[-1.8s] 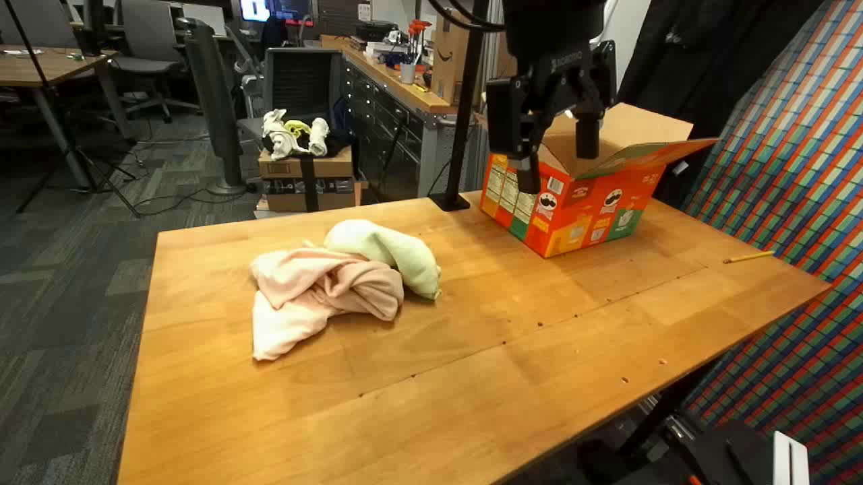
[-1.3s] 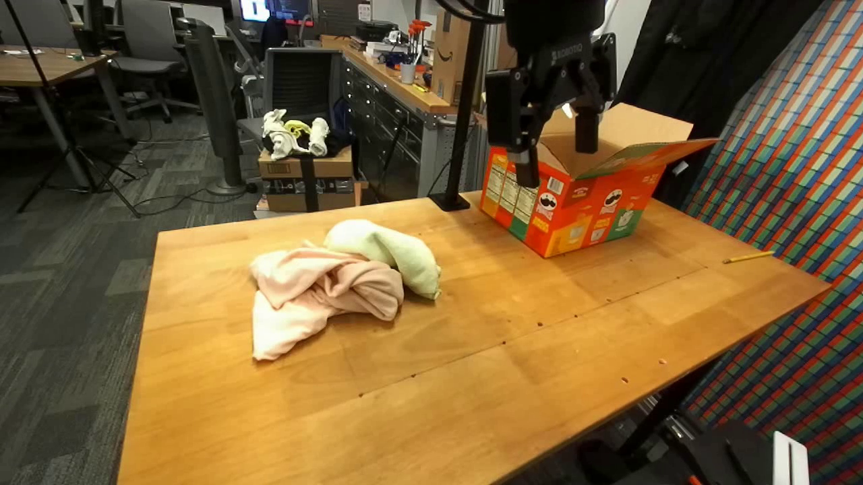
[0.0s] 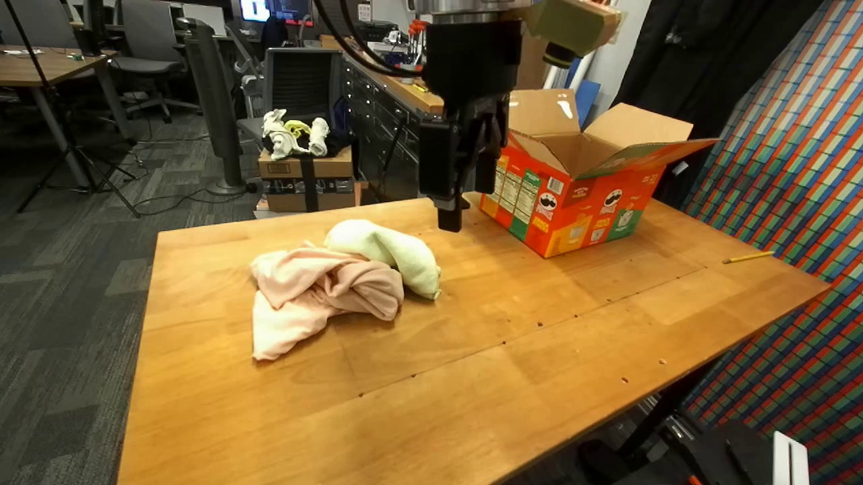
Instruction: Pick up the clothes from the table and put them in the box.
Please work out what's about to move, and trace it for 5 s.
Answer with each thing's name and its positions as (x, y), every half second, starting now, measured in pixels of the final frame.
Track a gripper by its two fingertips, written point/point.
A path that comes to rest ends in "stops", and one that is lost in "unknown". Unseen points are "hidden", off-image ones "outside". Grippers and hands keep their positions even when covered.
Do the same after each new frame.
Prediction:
light green cloth: (387, 255) (387, 255) (387, 255) (387, 255) (387, 255) (387, 256) (387, 247) (389, 168) (391, 90) (421, 34) (510, 27)
gripper: (483, 190)/(452, 226) (430, 184)/(405, 222) (368, 206)/(342, 246) (346, 209)/(330, 248) (387, 212)/(379, 244) (387, 240)/(383, 265) (381, 246)/(380, 252) (375, 173)/(373, 176) (372, 43)/(370, 47) outside outside

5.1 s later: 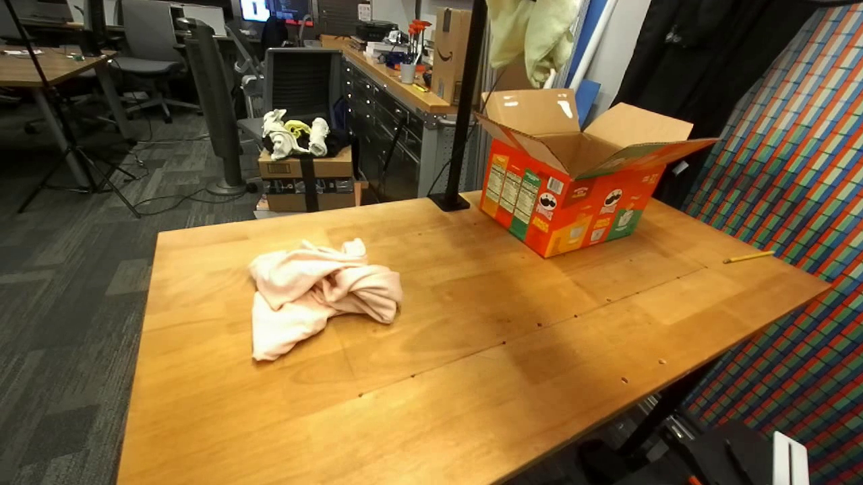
light green cloth: (534, 26) (568, 42) (577, 80) (585, 120) (589, 144) (589, 144) (586, 146) hidden hidden hidden hidden
gripper: outside (580, 18)/(577, 20) (602, 81)/(599, 83) (609, 126)/(605, 129) (614, 130)/(598, 138) (614, 130)/(598, 138) (614, 130)/(598, 138) (619, 126)/(587, 144) (595, 112)/(561, 134) (541, 82)/(508, 108) (502, 106)/(473, 138)

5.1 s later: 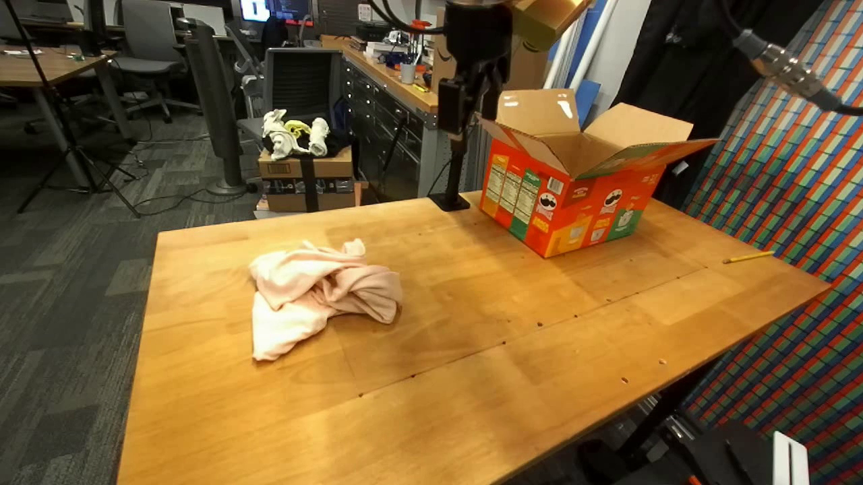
pink cloth: (320, 294) (320, 294) (320, 294) (320, 294) (320, 294) (322, 294) (323, 294) (323, 286) (338, 236) (368, 181) (409, 130)
gripper: (488, 117)/(461, 149) (440, 155)/(414, 190) (405, 178)/(377, 215) (357, 216)/(329, 260) (348, 247)/(328, 294) (379, 264)/(367, 303) (386, 282)/(384, 296) (383, 268)/(382, 275) (379, 192)/(377, 200) (404, 128)/(400, 135) (452, 93)/(448, 99)

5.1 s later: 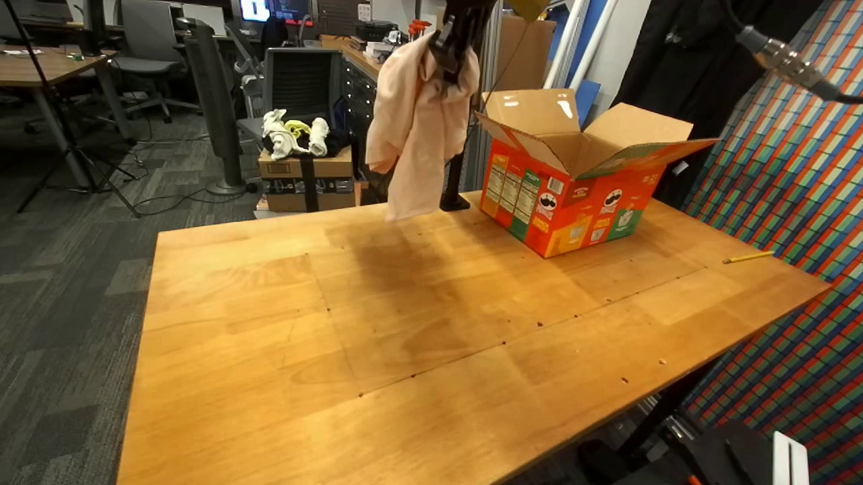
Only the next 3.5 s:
pink cloth: (421, 116) (434, 64) (492, 48) (558, 46) (582, 87) hidden hidden hidden
gripper: (456, 73)/(452, 79) (478, 2)/(472, 8) outside outside (628, 41)/(621, 45) (632, 80)/(622, 87) (638, 81)/(615, 96) (638, 81)/(615, 96)

